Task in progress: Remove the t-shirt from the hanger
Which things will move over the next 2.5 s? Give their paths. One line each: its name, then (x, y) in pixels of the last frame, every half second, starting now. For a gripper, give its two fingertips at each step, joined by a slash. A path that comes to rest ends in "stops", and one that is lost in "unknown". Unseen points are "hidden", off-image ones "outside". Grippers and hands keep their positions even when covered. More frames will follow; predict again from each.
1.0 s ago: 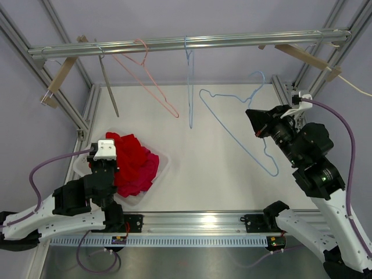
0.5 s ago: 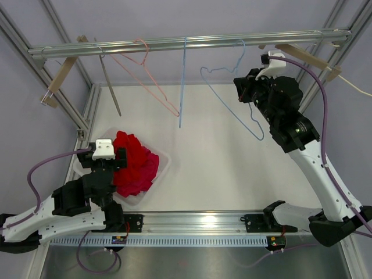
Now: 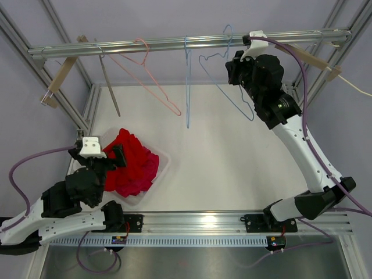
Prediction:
red t-shirt: (123, 158) (106, 157) (103, 158) stops
robot's left gripper: (94, 143)/(121, 143) (111, 159)/(134, 155) (112, 155)/(134, 151) (126, 143)/(149, 145) (144, 136)/(166, 145) (144, 139)/(165, 148)
robot's right gripper: (228, 64)/(228, 64) (225, 67)/(225, 67) (226, 70)/(226, 70) (223, 79)/(234, 78) (237, 103)/(257, 99) (237, 126)/(254, 124)

